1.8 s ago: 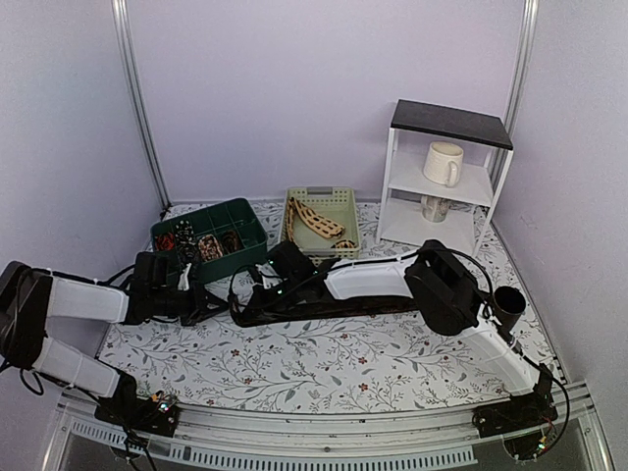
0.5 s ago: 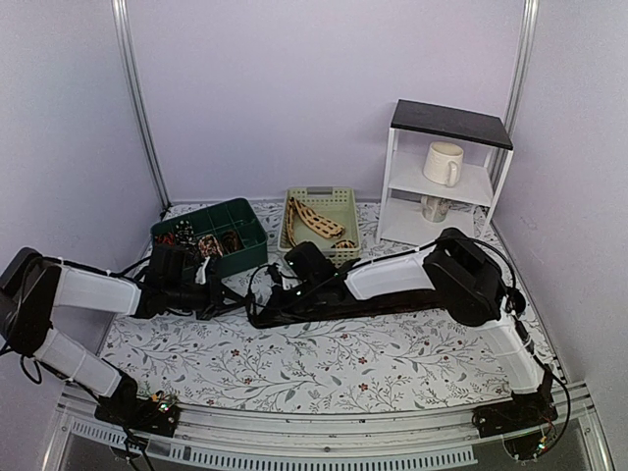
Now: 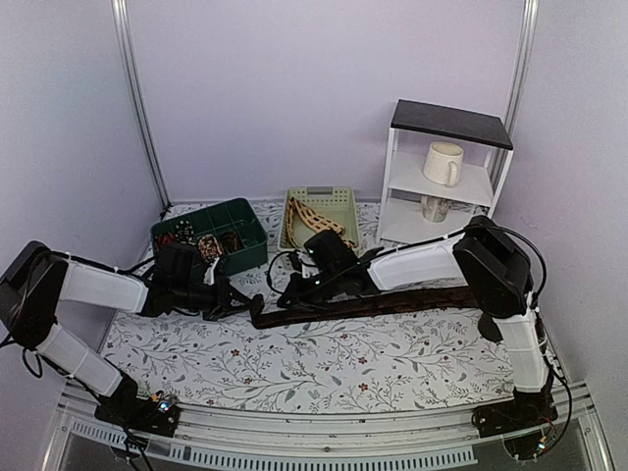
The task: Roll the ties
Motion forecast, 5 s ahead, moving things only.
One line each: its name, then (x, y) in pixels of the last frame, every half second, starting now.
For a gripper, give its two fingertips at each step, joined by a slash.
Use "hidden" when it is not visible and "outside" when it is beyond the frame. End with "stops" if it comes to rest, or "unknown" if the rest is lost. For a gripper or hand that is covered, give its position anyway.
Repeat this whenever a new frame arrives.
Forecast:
robot's left gripper: (253, 305)/(253, 305) (264, 307)/(264, 307) (268, 310)/(268, 310) (269, 314)/(269, 314) (268, 321)/(268, 321) (263, 319)/(263, 319) (263, 316)/(263, 316) (262, 318)/(262, 318) (258, 313)/(258, 313) (237, 318)/(237, 318) (250, 321)/(250, 321)
robot's right gripper: (279, 303)/(282, 304) (277, 295)/(285, 298) (274, 296)/(283, 299) (281, 311)/(289, 313) (282, 317)/(286, 317) (279, 322)/(281, 323) (280, 319)/(283, 320) (278, 313)/(284, 315) stops

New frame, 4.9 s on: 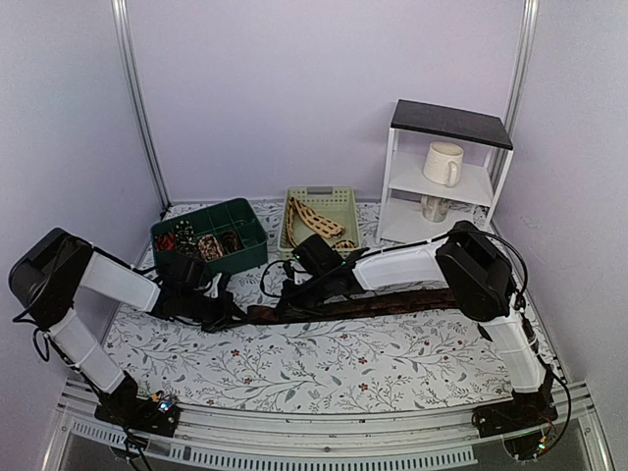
dark brown patterned tie: (367, 306) (369, 306) (372, 306) (375, 306) (376, 306) (378, 306) stops
robot's left gripper: (249, 321)/(249, 321) (255, 316)/(255, 316) (260, 311)/(260, 311) (268, 308)/(268, 308) (273, 306)/(273, 306) (276, 307)/(276, 307) (280, 310)/(280, 310) (288, 313)/(288, 313) (292, 315)/(293, 315) (293, 315)/(294, 315) (285, 304)/(292, 303)
robot's right gripper: (278, 313)/(281, 313) (279, 310)/(282, 311) (278, 312)/(280, 313) (277, 314)/(279, 315) (279, 315)/(280, 315) (286, 314)/(287, 314) (293, 311)/(295, 311) (308, 302)/(315, 304) (301, 297)/(309, 300) (301, 307)/(310, 310) (302, 308)/(307, 310)

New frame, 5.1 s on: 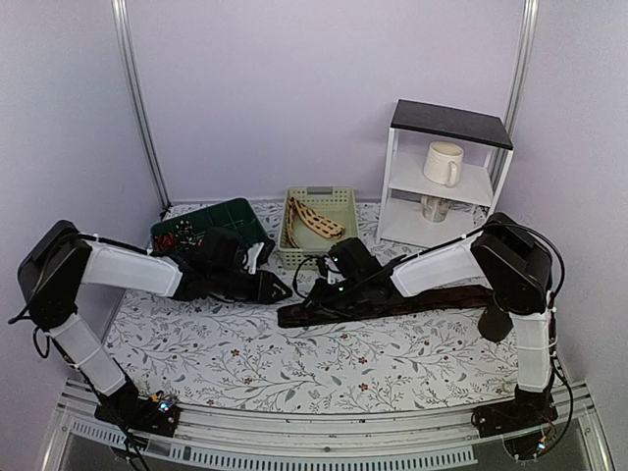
robot's left gripper: (283, 295)/(292, 295) (266, 279)/(273, 300) (285, 286)/(286, 313) (288, 293)/(291, 317) (294, 295)/(297, 320) (288, 306)/(296, 329) (295, 306)/(302, 329) (298, 314)/(302, 329) (297, 311)/(301, 325) (293, 292)/(303, 318) (275, 293)/(278, 296)

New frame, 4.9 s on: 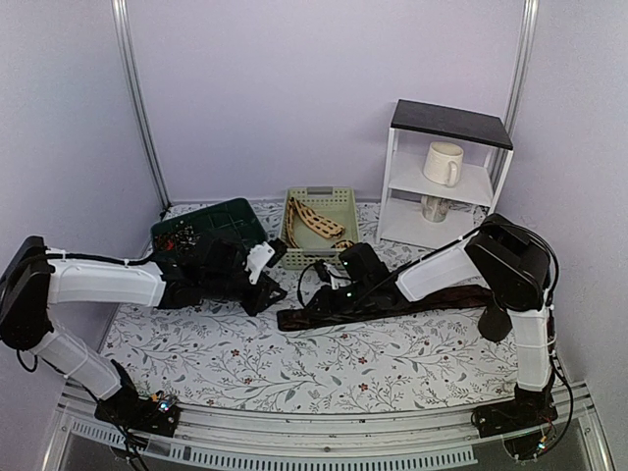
dark brown patterned tie: (382, 308) (382, 308) (383, 308) (387, 307) (390, 307) (393, 307) (396, 307) stops
robot's left gripper: (278, 288)/(286, 295) (267, 326)/(268, 326) (281, 328)/(281, 328) (293, 318)/(293, 318) (300, 316)/(300, 316) (310, 317)/(310, 317) (314, 314)/(314, 314) (320, 315)/(320, 315) (321, 315)/(321, 315) (322, 315)/(322, 315) (326, 315)/(326, 315)
robot's right gripper: (303, 314)/(308, 315) (303, 316)/(307, 317) (303, 316)/(308, 316) (308, 315)/(311, 315) (312, 317)/(313, 317) (318, 319)/(318, 319) (325, 317)/(325, 317) (327, 319)/(328, 319) (328, 316)/(328, 316) (325, 315)/(326, 316) (331, 317)/(331, 317)

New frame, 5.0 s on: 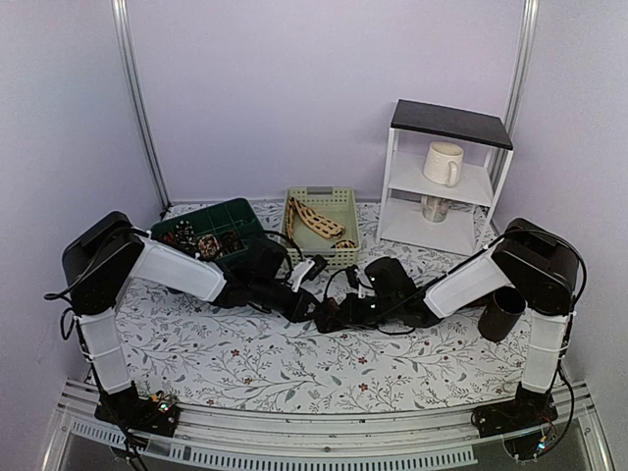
robot's left gripper: (326, 315)/(326, 315) (328, 314)/(329, 315) (329, 314)/(329, 314) (327, 314)/(327, 314) (329, 316)/(329, 316) (329, 318)/(329, 318) (331, 315)/(331, 315) (333, 314)/(334, 314) (323, 310)/(335, 318) (320, 302)/(329, 308) (310, 305)/(317, 309)
robot's right gripper: (331, 317)/(331, 317) (335, 316)/(338, 317) (333, 317)/(334, 317) (328, 319)/(328, 319) (334, 318)/(335, 318) (344, 315)/(349, 316) (349, 297)/(357, 300) (339, 300)/(351, 304) (345, 312)/(353, 316) (342, 311)/(349, 314) (337, 316)/(343, 319)

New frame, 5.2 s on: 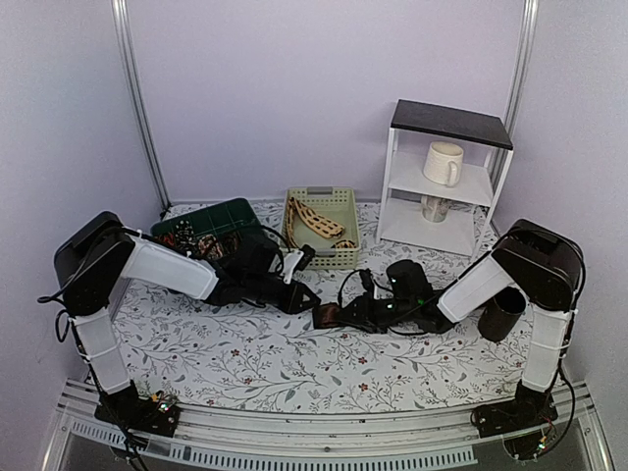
robot's left gripper: (315, 301)/(319, 302) (329, 302)/(329, 302) (330, 307)/(330, 307) (331, 302)/(331, 302) (316, 296)/(317, 296) (279, 325)/(279, 325) (298, 335)/(298, 335) (309, 320)/(309, 320) (316, 319)/(316, 319) (324, 314)/(325, 314) (333, 313)/(333, 313)
robot's right gripper: (337, 316)/(342, 319) (337, 314)/(343, 317) (339, 304)/(347, 308) (336, 303)/(341, 305) (332, 310)/(337, 312) (319, 318)/(324, 320) (320, 319)/(326, 321) (324, 320)/(327, 321) (329, 320)/(333, 321) (337, 318)/(342, 320) (345, 318)/(346, 318)

